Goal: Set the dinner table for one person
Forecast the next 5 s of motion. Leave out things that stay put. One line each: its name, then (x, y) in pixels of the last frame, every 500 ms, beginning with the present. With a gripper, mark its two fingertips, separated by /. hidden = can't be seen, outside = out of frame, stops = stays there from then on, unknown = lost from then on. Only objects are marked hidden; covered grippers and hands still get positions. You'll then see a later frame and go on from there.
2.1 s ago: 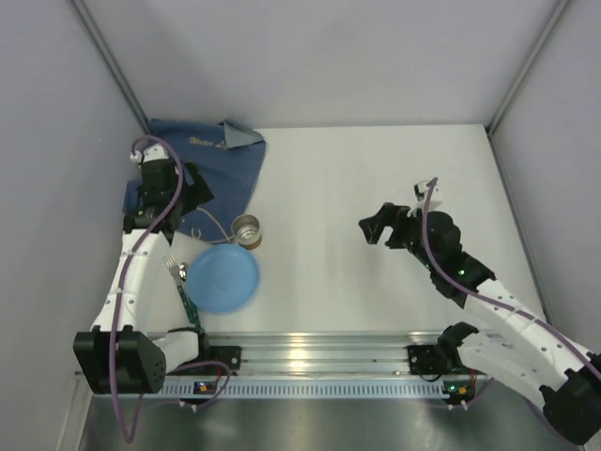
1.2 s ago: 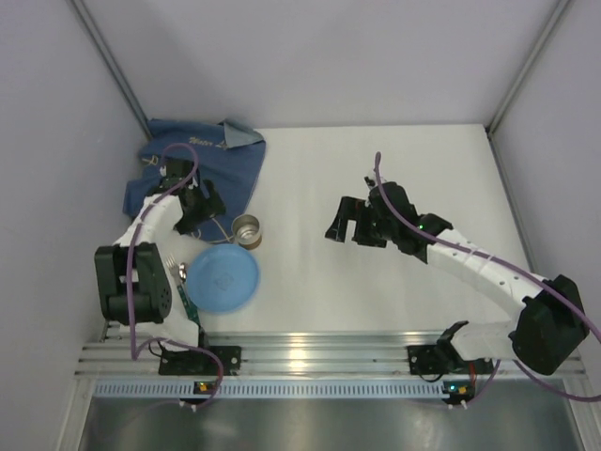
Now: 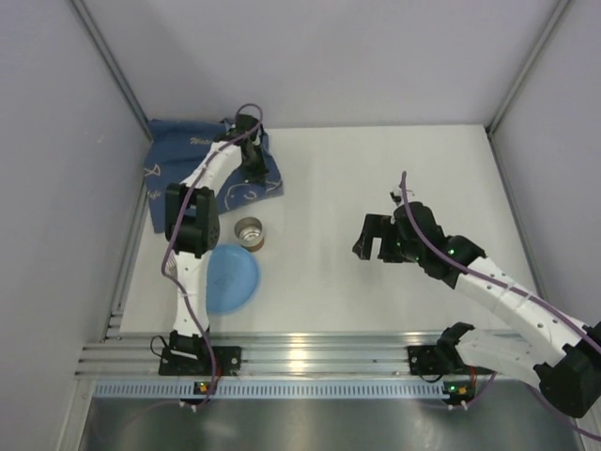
blue cloth placemat: (208, 172) (211, 172) (211, 172) (211, 172) (219, 173) (251, 178) (296, 188) (299, 189) (299, 189) (309, 197) (332, 208)
metal cup: (249, 233) (249, 233) (249, 233) (249, 233) (250, 234) (260, 240) (281, 256) (281, 258) stops
robot's left gripper: (264, 184)/(264, 184) (326, 194)/(326, 193) (283, 180)/(311, 177) (271, 186)/(298, 187) (275, 187)/(275, 187) (333, 170)/(333, 170) (378, 184)/(401, 173) (326, 147)/(354, 136) (286, 184)/(316, 175) (282, 190)/(312, 181) (275, 196)/(307, 189)
robot's right gripper: (356, 247)/(387, 249) (375, 253)/(408, 256) (374, 257)/(406, 259) (374, 258)/(407, 258) (375, 258)/(407, 259) (372, 258)/(405, 259) (367, 257)/(399, 260) (324, 247)/(351, 255) (293, 235)/(319, 241) (327, 249)/(327, 249) (406, 241)/(418, 245)

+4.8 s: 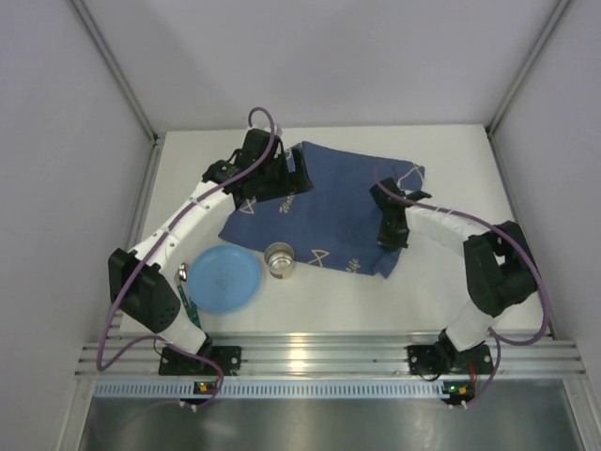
blue cloth placemat: (327, 209) (341, 208) (341, 208) (341, 208) (340, 207) (327, 200) stops
metal cup: (279, 260) (279, 261) (279, 261) (279, 261) (279, 261) (279, 261) (279, 261) (279, 261) (277, 262) (288, 235) (302, 199)
robot's left gripper: (281, 194)/(312, 187) (265, 203)/(297, 199) (274, 177)/(304, 180) (275, 176)/(302, 181) (285, 178)/(311, 179) (247, 159)/(273, 152) (205, 131)/(230, 116) (220, 183)/(249, 171) (221, 217)/(253, 207) (209, 229)/(241, 218) (211, 232)/(244, 222)
robot's right gripper: (388, 249)/(388, 249) (402, 229)/(433, 239) (363, 258)/(363, 258) (369, 272)/(369, 272) (370, 276)/(370, 276) (373, 280)/(373, 280) (380, 287)/(380, 287) (353, 246)/(356, 246) (282, 258)/(300, 254) (285, 263)/(302, 257) (297, 235)/(298, 235)

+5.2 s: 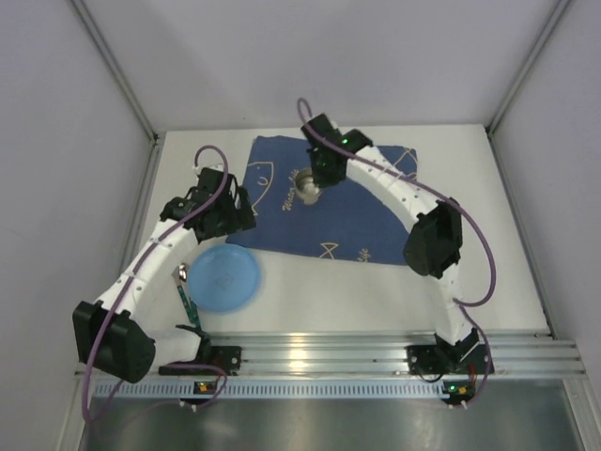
blue cloth placemat: (327, 200) (327, 200) (327, 200) (327, 200) (325, 203) (322, 210) (319, 216) stops
metal cup: (308, 185) (373, 153) (385, 157) (388, 158) (385, 159) (377, 161) (371, 163) stops
light blue plate: (223, 278) (223, 278) (223, 278) (223, 278) (223, 278) (224, 287) (227, 303) (227, 303) (226, 304) (244, 277) (297, 207)
robot's left gripper: (219, 232)/(251, 224) (227, 236)/(258, 227) (237, 228)/(266, 219) (253, 221)/(281, 214) (251, 229)/(277, 223) (248, 251)/(274, 244) (239, 231)/(269, 223) (196, 224)/(229, 211) (188, 237)/(221, 223) (188, 236)/(221, 223) (192, 242)/(225, 225)
robot's right gripper: (323, 185)/(323, 185) (394, 156)/(394, 156) (391, 156)/(415, 163) (386, 152)/(418, 161) (388, 199)/(424, 207) (386, 210)/(421, 219) (332, 232)/(366, 233) (254, 298)/(282, 291) (258, 300)/(259, 300) (268, 275)/(268, 275) (341, 205)/(341, 205)

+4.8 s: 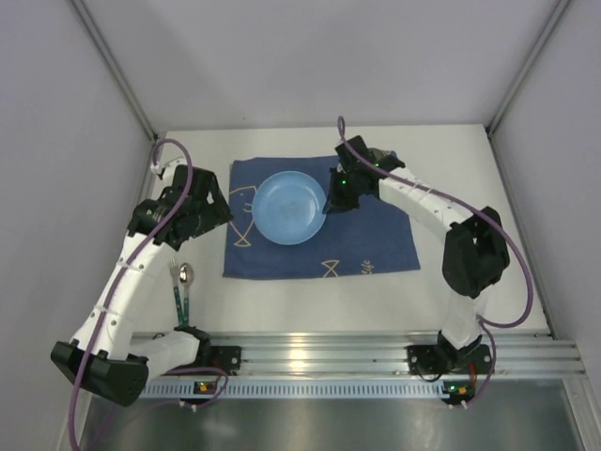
light blue plate: (290, 208) (312, 207) stops
green-handled spoon: (186, 295) (186, 295) (186, 295) (186, 295) (186, 295) (195, 284) (235, 232) (257, 224) (257, 228) (343, 215) (368, 214)
robot's left gripper: (189, 231)/(222, 215) (195, 262)/(226, 243) (174, 277)/(202, 255) (173, 276)/(201, 260) (179, 271)/(190, 265) (195, 259)/(195, 259) (225, 187)/(225, 187) (248, 176)/(248, 176) (249, 180)/(250, 178) (198, 222)/(226, 205) (188, 256)/(218, 241)
robot's right gripper: (324, 212)/(324, 212) (345, 208)/(346, 208) (348, 208)/(372, 213) (357, 226)/(381, 231) (363, 229)/(387, 233) (363, 225)/(387, 230) (297, 239)/(316, 240) (254, 240)/(272, 240) (251, 247)/(252, 246) (341, 228)/(343, 228) (369, 228)/(370, 228)

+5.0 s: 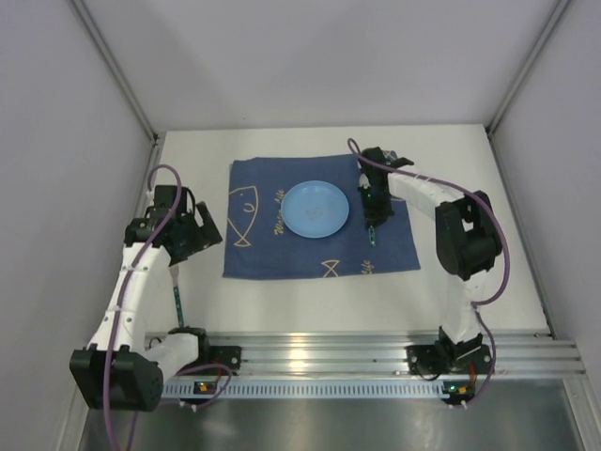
green-handled fork: (177, 290) (177, 290) (177, 290) hidden (178, 283) (178, 283) (178, 283) (183, 282) (197, 269) (213, 231) (253, 218)
robot's left gripper: (186, 257)/(217, 242) (171, 280)/(200, 263) (170, 291)/(192, 279) (174, 291)/(174, 291) (182, 255)/(182, 255) (171, 253)/(196, 241) (175, 279)/(196, 264) (178, 277)/(193, 265) (188, 268)/(189, 268) (211, 203)/(212, 203) (250, 203)/(250, 203)
robot's right gripper: (370, 227)/(371, 227) (363, 223)/(387, 221) (360, 234)/(384, 234) (359, 235)/(383, 234) (365, 226)/(390, 226) (370, 217)/(399, 217) (376, 232)/(406, 232) (377, 233)/(406, 232) (377, 232)/(406, 232) (376, 227)/(406, 226) (392, 229)/(422, 231)

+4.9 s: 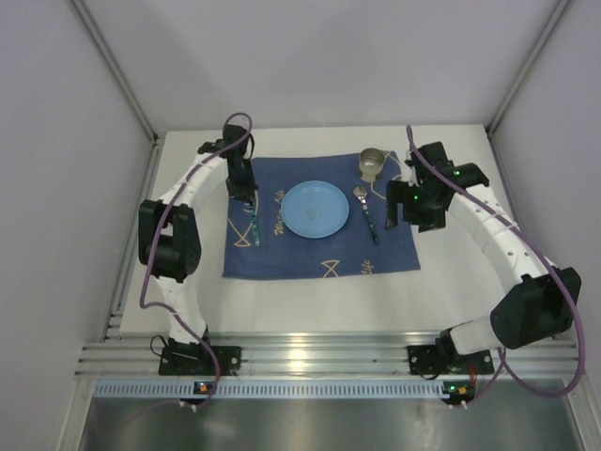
robot's left gripper: (251, 200)/(251, 200) (250, 208)/(251, 208) (231, 207)/(260, 205) (186, 218)/(218, 209) (177, 249)/(207, 239) (184, 231)/(213, 223) (195, 232)/(223, 227) (197, 223)/(226, 219) stops
robot's right gripper: (388, 228)/(419, 229) (395, 233)/(426, 235) (391, 228)/(421, 231) (391, 212)/(423, 216) (410, 233)/(441, 235) (415, 240)/(446, 242) (415, 245)/(446, 247) (409, 241)/(439, 242) (397, 221)/(426, 224) (397, 236)/(429, 232) (418, 226)/(450, 224)

